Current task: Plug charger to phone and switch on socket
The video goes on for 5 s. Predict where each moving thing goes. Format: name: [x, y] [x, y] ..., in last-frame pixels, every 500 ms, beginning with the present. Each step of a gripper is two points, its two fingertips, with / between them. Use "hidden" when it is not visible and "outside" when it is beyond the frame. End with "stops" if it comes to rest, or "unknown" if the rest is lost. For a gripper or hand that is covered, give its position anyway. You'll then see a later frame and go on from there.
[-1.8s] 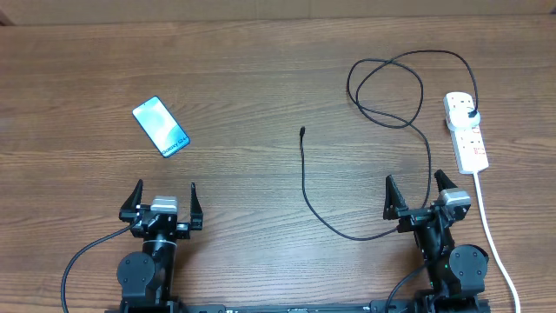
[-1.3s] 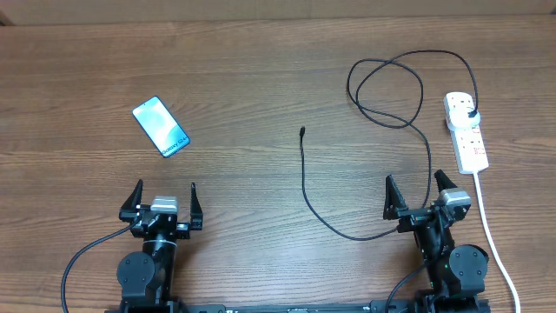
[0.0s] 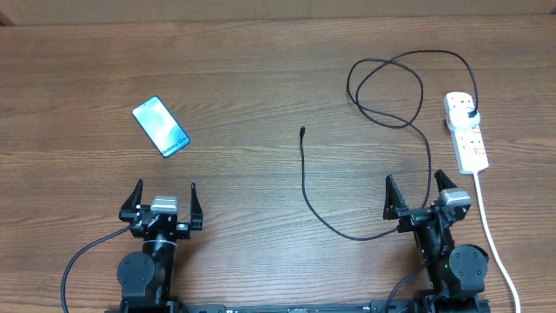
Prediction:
robot's left gripper: [143, 183]/[191, 185] [143, 183]/[191, 185] [143, 183]/[191, 185] [143, 183]/[191, 185] [143, 183]/[191, 185] [143, 183]/[191, 185] [143, 183]/[191, 185] [141, 181]/[190, 182] [135, 177]/[187, 178] [137, 145]/[190, 152] [158, 114]/[206, 124]

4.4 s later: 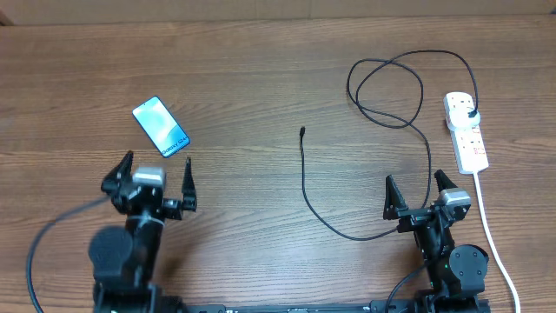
robot's left gripper: [133, 153]/[187, 159] [154, 115]/[203, 126] [177, 106]/[219, 113] [183, 113]/[223, 119] [164, 89]/[207, 77] [147, 117]/[186, 94] [146, 138]/[179, 114] [150, 143]/[181, 118] [149, 139]/[178, 114] [148, 139]/[177, 113] [152, 147]/[180, 122]

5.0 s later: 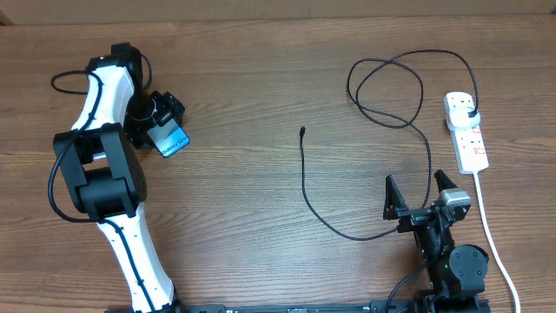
blue-screen smartphone: [161, 127] [173, 125] [186, 123] [202, 122] [215, 122] [218, 122] [217, 122] [215, 124] [211, 134] stops
robot's left gripper: [152, 147]/[180, 122] [153, 148]/[179, 127] [180, 139]/[208, 122] [195, 143]/[225, 130] [205, 139]/[239, 136] [200, 133]/[235, 121] [202, 130]/[233, 113] [200, 134]/[228, 119] [197, 144]/[226, 131] [193, 145]/[223, 132] [193, 140]/[224, 126]

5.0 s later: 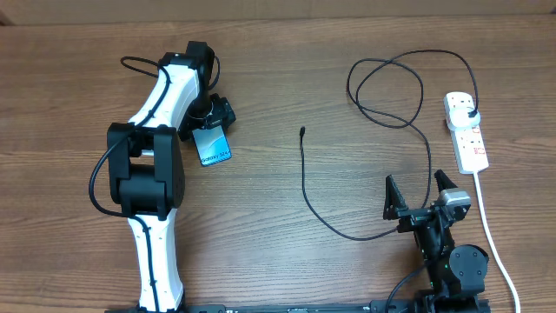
robot's left gripper: [193, 140]/[224, 126] [192, 139]/[223, 126] [192, 139]/[219, 127] [191, 139]/[221, 130] [189, 139]/[223, 133] [189, 135]/[221, 132] [188, 135]/[225, 134] [189, 135]/[223, 135] [191, 135]/[220, 135] [190, 137]/[220, 136] [190, 141]/[220, 140]

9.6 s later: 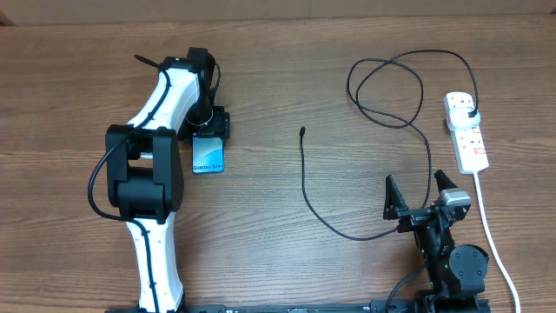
blue-screen smartphone: [208, 146] [208, 146] [208, 147] [208, 147] [209, 149] [210, 150] [211, 143] [213, 134] [222, 122] [230, 120] [248, 114]
robot's left gripper: [194, 143]/[223, 142] [194, 144]/[223, 142] [194, 144]/[223, 143] [194, 144]/[223, 143] [195, 146]/[223, 144] [197, 148]/[225, 145] [197, 141]/[225, 138] [200, 134]/[229, 130] [209, 117]/[237, 111] [217, 120]/[245, 111] [240, 117]/[264, 104]

